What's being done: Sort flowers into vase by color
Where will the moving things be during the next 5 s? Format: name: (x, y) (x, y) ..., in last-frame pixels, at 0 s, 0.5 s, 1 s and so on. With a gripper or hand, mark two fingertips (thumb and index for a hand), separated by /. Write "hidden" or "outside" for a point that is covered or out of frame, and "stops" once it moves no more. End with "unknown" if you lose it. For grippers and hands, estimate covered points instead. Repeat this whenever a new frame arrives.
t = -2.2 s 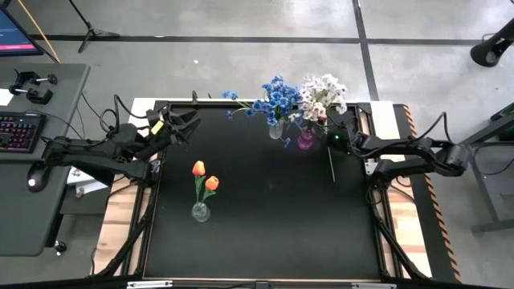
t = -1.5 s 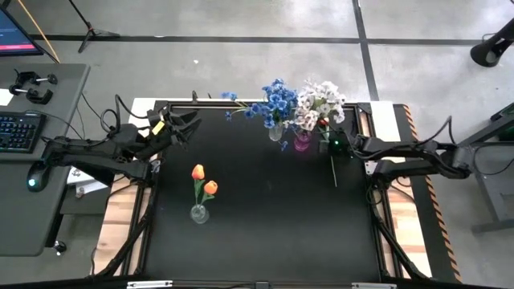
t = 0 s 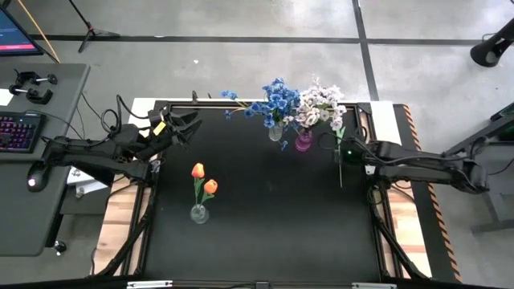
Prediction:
orange tulip with green stem: (339, 149) (339, 149) (339, 149) (338, 168) (331, 189) (290, 187) (238, 154) (212, 138) (205, 139) (198, 140) (180, 141)
left gripper: (202, 120)/(198, 112) (202, 120)/(198, 112) (202, 120)/(198, 112) (201, 118)/(196, 110) (199, 117)/(194, 109) (187, 135)/(191, 123) (195, 147)/(200, 133) (200, 148)/(204, 136) (200, 144)/(202, 136) (200, 139)/(200, 136) (176, 136)/(176, 133)
right gripper: (335, 152)/(345, 142) (334, 151)/(343, 145) (337, 151)/(340, 149) (335, 167)/(337, 165) (331, 188)/(333, 186) (295, 196)/(295, 193) (248, 167)/(247, 165) (226, 153)/(226, 151) (222, 152)/(222, 150) (218, 152)/(218, 149) (236, 145)/(240, 130)

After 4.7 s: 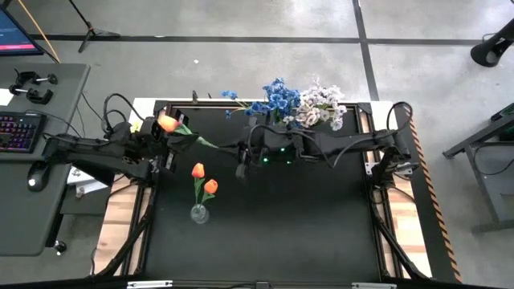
orange tulip with green stem: (196, 139) (172, 148) (162, 181) (184, 186) (186, 189) (184, 188) (183, 186) (184, 188) (186, 191) (188, 194) (189, 197)
left gripper: (198, 136)/(198, 134) (167, 142)/(168, 139) (161, 174)/(163, 172) (184, 183)/(186, 181) (187, 185)/(188, 182) (185, 183)/(186, 180) (183, 181)/(184, 179) (185, 184)/(186, 181) (188, 188)/(189, 185) (191, 191)/(191, 188) (192, 196)/(193, 193)
right gripper: (217, 151)/(218, 145) (243, 144)/(250, 126) (252, 148)/(260, 129) (259, 150)/(264, 132) stops

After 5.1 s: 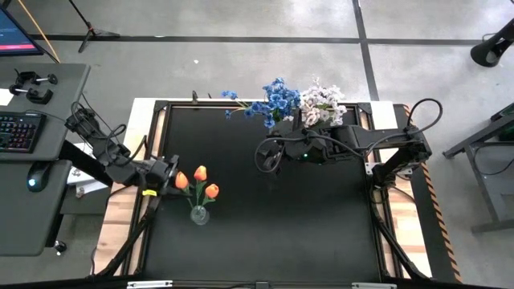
orange tulip with green stem: (190, 197) (185, 199) (182, 199) stops
left gripper: (192, 197)/(193, 194) (184, 198)/(192, 185) (186, 176)/(194, 163) (196, 138)/(197, 131) (207, 130)/(207, 127) (209, 139)/(209, 137) (208, 146)/(208, 143) (207, 151)/(207, 149) (206, 156)/(206, 153) (206, 157)/(206, 154) (199, 154)/(199, 152)
right gripper: (259, 151)/(266, 133) (259, 151)/(266, 133) (265, 151)/(269, 137) (273, 152)/(275, 143) (300, 162)/(300, 158) (305, 165)/(305, 163) (307, 168)/(307, 165) (309, 170)/(309, 168) (311, 173)/(311, 171) (315, 175)/(315, 173) (318, 177)/(318, 175)

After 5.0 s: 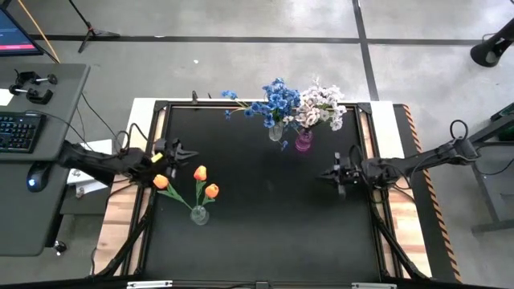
right gripper: (318, 177)/(318, 175) (323, 176)/(323, 173) (326, 169)/(326, 166) stops
human hand: outside outside outside outside outside outside outside (10, 222)/(31, 207) (14, 181)/(36, 166) (21, 181)/(33, 164) (21, 181)/(31, 164)

